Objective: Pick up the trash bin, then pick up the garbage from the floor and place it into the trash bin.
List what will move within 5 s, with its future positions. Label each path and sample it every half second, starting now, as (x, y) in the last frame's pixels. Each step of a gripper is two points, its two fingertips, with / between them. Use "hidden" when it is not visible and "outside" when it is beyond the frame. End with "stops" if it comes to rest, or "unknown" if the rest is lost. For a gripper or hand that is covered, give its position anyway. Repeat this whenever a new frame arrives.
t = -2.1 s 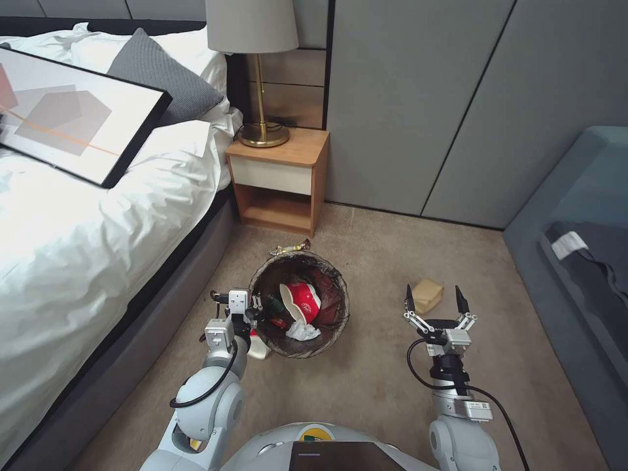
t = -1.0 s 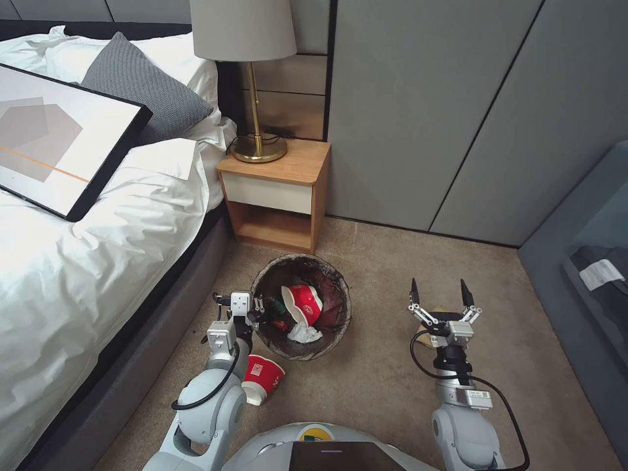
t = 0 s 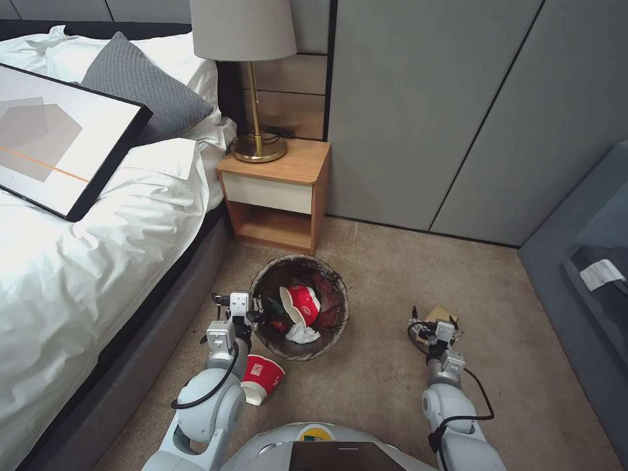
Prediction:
brown paper container: (436, 328) (436, 328) (436, 328) (438, 326) (438, 325) (438, 326) (414, 274) (391, 222) (327, 239) (309, 269) (306, 313)
robot's right gripper: (449, 316)/(415, 306) (451, 334)/(418, 323) (458, 337)/(426, 325) (447, 334)/(425, 325) (440, 330)/(433, 327) (440, 328)/(435, 326) (446, 306)/(441, 304) (401, 236)/(395, 237) (333, 249)/(328, 253) (317, 281)/(313, 285) (318, 289)/(309, 296)

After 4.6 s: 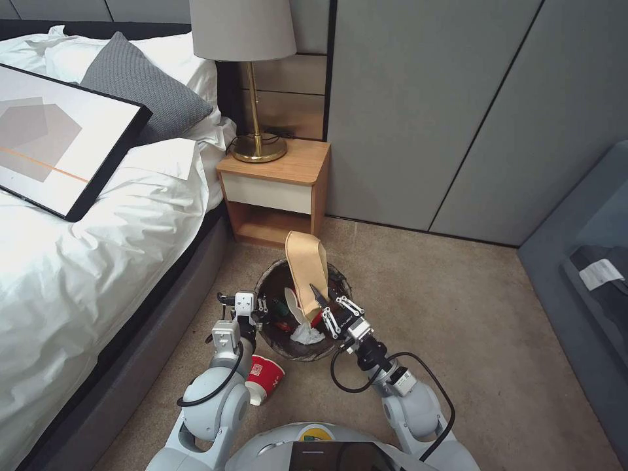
brown paper container: (307, 275) (305, 322) (305, 330) (305, 328) (304, 324) stops
gold and silver snack wrapper: hidden hidden hidden hidden hidden hidden hidden (324, 269) (349, 274) (372, 280) (372, 280)
red and white paper cup: (260, 380) (260, 380) (260, 380) (260, 380) (260, 380) (260, 380) (261, 379) (275, 373) (300, 369) (318, 369) (318, 369)
robot's right gripper: (317, 284)/(312, 288) (320, 288)/(307, 298) (333, 284)/(302, 311) (350, 265)/(313, 290) (423, 256)/(378, 260) (443, 278)/(399, 275) (441, 277)/(398, 274) (441, 276)/(398, 273) (441, 274)/(398, 272) stops

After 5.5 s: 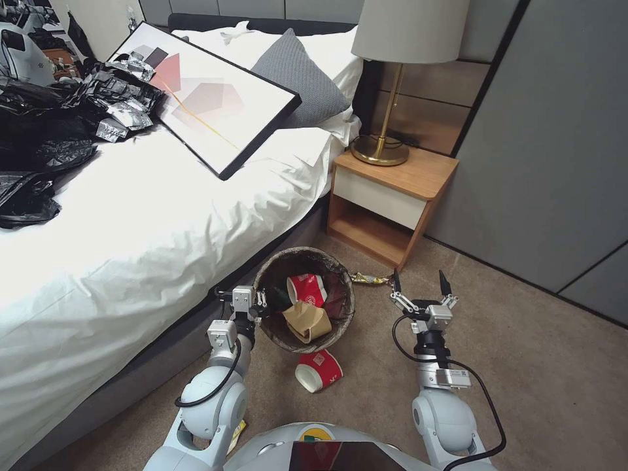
gold and silver snack wrapper: (372, 280) (374, 293) (378, 312) stops
red and white paper cup: (318, 369) (318, 387) (317, 398) stops
robot's right gripper: (439, 271)/(396, 269) (439, 271)/(396, 270) (439, 269)/(396, 268) (436, 270)/(393, 270) (415, 278)/(377, 283) (398, 286)/(365, 296) (392, 294)/(362, 306) (390, 304)/(364, 319) (391, 296)/(367, 311) (388, 299)/(365, 314) (385, 301)/(364, 316)

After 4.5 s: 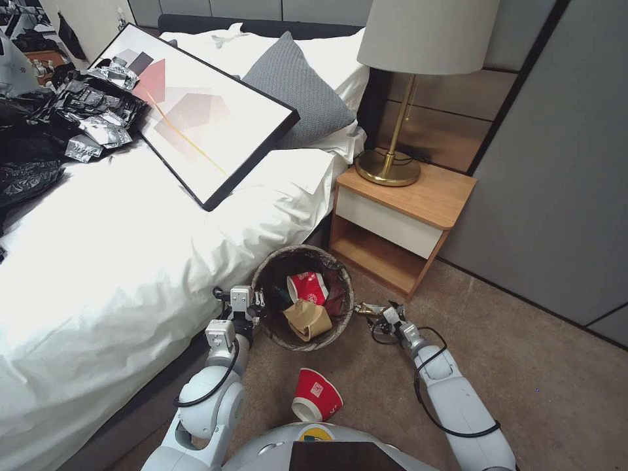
gold and silver snack wrapper: (376, 310) (375, 309) (374, 308) (376, 304) (379, 303) (379, 279) (345, 267) (311, 256) (303, 271) (295, 286) (287, 300)
robot's right gripper: (388, 299)/(365, 314) (385, 301)/(364, 316) (379, 304)/(365, 313) (373, 308)/(373, 308) (374, 310)/(374, 310) (375, 286)/(375, 287) (361, 255)/(361, 255) (332, 250)/(331, 250) (296, 287)/(296, 287) (305, 279)/(293, 291) (316, 270)/(289, 297)

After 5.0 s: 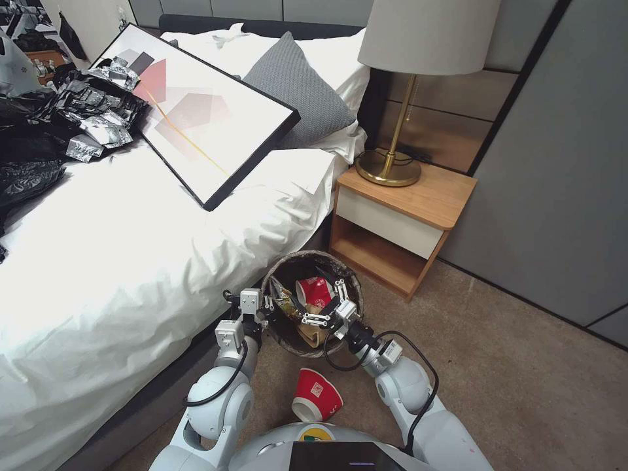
red and white paper cup: (317, 396) (317, 396) (317, 396) (317, 396) (317, 396) (316, 383) (315, 346) hidden hidden hidden hidden
robot's right gripper: (316, 270)/(289, 297) (340, 252)/(306, 271) (384, 251)/(345, 260) (391, 261)/(354, 268) (396, 261)/(358, 267) (399, 259)/(361, 264) (406, 258)/(368, 263) (409, 256)/(371, 260) stops

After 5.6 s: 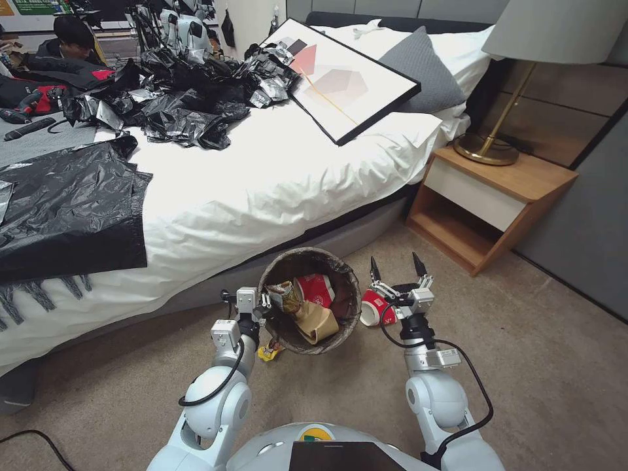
robot's right gripper: (411, 253)/(372, 258) (414, 252)/(374, 256) (417, 250)/(381, 251) (398, 257)/(368, 260) (388, 275)/(361, 280) (386, 290)/(360, 297) (387, 293)/(362, 301) (383, 298)/(358, 307) (386, 301)/(361, 311) (383, 303)/(366, 309) (377, 303)/(372, 305)

